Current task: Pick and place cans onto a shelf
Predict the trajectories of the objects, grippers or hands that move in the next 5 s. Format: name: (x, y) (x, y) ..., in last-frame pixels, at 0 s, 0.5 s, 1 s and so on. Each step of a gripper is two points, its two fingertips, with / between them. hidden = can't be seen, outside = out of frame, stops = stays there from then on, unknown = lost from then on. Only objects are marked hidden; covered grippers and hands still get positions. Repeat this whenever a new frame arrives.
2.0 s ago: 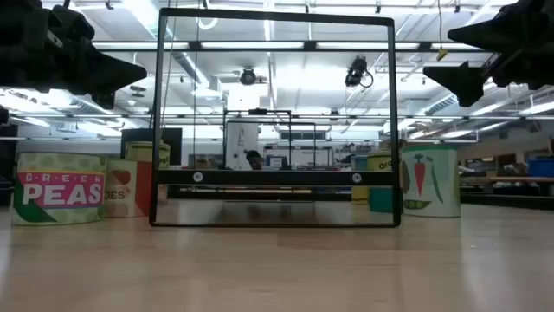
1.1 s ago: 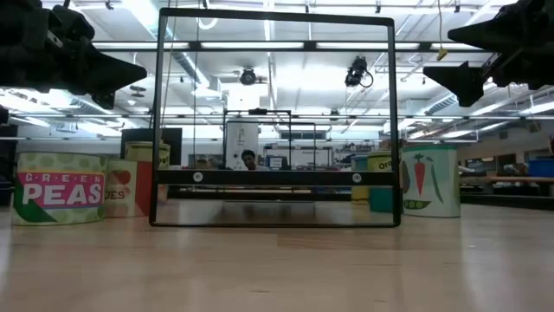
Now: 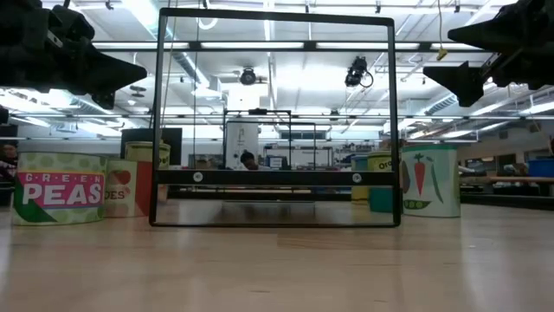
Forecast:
robot's left gripper: (146, 76)/(145, 74) (146, 61)/(145, 59) (137, 32)/(135, 28) (147, 45)/(141, 31) (154, 77)/(154, 58) (167, 67)/(170, 49) (154, 97)/(164, 84) (137, 114)/(146, 104) (161, 129)/(149, 131) (172, 144)/(151, 146) (168, 143)/(148, 144)
robot's right gripper: (445, 39)/(422, 73) (445, 40)/(422, 73) (444, 27)/(422, 63) (432, 28)/(430, 65) (431, 28)/(428, 65) (430, 28)/(426, 67) (432, 3)/(419, 40) (400, 38)/(394, 61) (394, 39)/(389, 60) (392, 43)/(387, 65) (386, 49)/(382, 71)

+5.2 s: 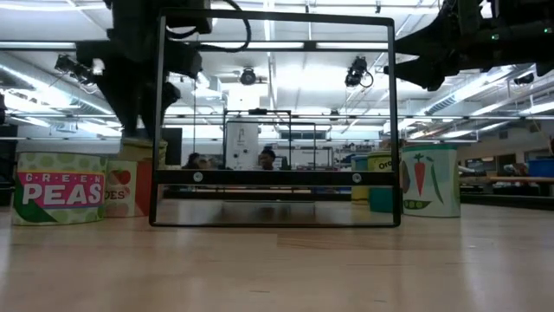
yellow and blue fruit can: (144, 172) (143, 173) (148, 174) (158, 174) (180, 175) (190, 176) (195, 176) stops
robot's left gripper: (151, 143)/(128, 137) (121, 131)/(95, 129) (95, 150)/(87, 154) (130, 173)/(131, 180) (167, 163)/(171, 171) (168, 151)/(172, 166) (176, 138)/(180, 150) (172, 141)/(180, 142) (180, 154)/(187, 155) (193, 170)/(202, 170) (197, 170)/(212, 169)

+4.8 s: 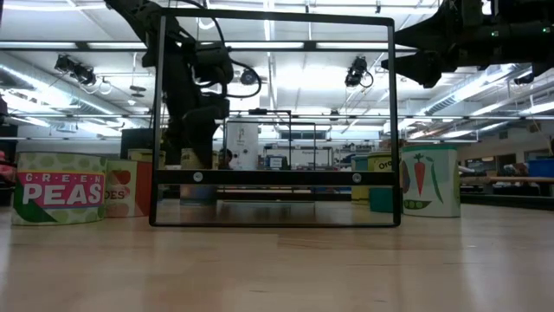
yellow and blue fruit can: (199, 177) (198, 176) (216, 124) (273, 122) (300, 140) (306, 151) (306, 150) (303, 150) (300, 151) stops
robot's left gripper: (197, 171)/(210, 170) (196, 170)/(211, 169) (217, 119)/(227, 115) (280, 114)/(289, 106) (304, 142)/(309, 137) (309, 146)/(313, 143) (309, 140)/(311, 143) (305, 135)/(309, 136) (302, 136)/(307, 137) stops

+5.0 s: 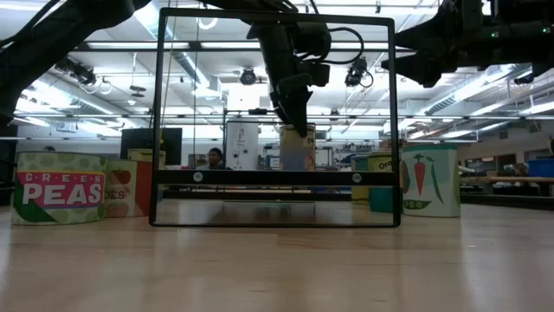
robot's left gripper: (298, 138)/(305, 137) (296, 139)/(300, 137) (299, 138)/(302, 137) (293, 139)/(295, 138) (299, 132)/(300, 131) (307, 111)/(310, 105) (305, 100)/(297, 109) (300, 111)/(291, 122) (300, 110)/(288, 126) (302, 112)/(292, 129) (309, 111)/(301, 129)

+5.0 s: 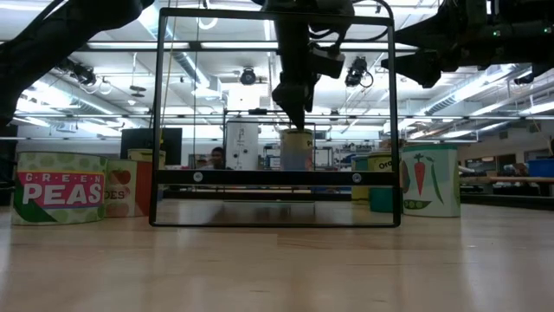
yellow and blue fruit can: (146, 175) (146, 175) (146, 175) (146, 175) (146, 175) (146, 175) (150, 175) (153, 175) (165, 166) (207, 131) (241, 140)
robot's left gripper: (309, 111)/(301, 129) (280, 98)/(278, 111) (245, 83)/(247, 82) (168, 110)/(176, 109) (113, 141)/(133, 141) (121, 164)/(142, 163) (136, 179)/(156, 180) (137, 188)/(153, 189) (148, 184)/(159, 183) (199, 142)/(212, 135) (231, 153)/(243, 150)
robot's right gripper: (388, 40)/(380, 64) (388, 40)/(380, 65) (391, 39)/(380, 64) (391, 34)/(380, 60) (391, 31)/(380, 58) stops

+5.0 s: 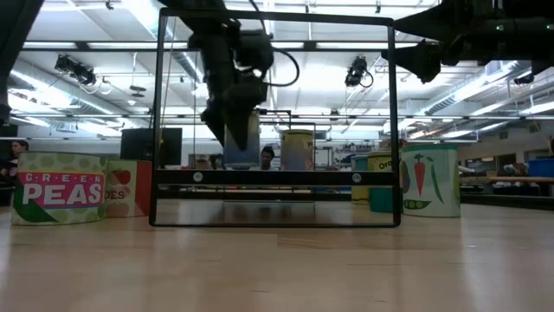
yellow and blue fruit can: (241, 140) (243, 149) (248, 150) (248, 150) (250, 152) stops
robot's left gripper: (231, 153)/(243, 150) (233, 163)/(244, 162) (239, 162)/(247, 161) (240, 161)/(249, 161) (240, 161)/(250, 161) (248, 154)/(253, 161) (240, 154)/(242, 162) (238, 138)/(239, 144) (233, 116)/(245, 115) (239, 102)/(250, 96) (254, 97)/(258, 91)
robot's right gripper: (391, 27)/(380, 55) (391, 27)/(380, 54) (391, 27)/(380, 54) (391, 28)/(380, 55) (391, 28)/(380, 55) (391, 28)/(380, 55) (391, 31)/(380, 57) (391, 32)/(380, 58) (388, 47)/(381, 69) (376, 79)/(378, 94) (353, 112)/(367, 116)

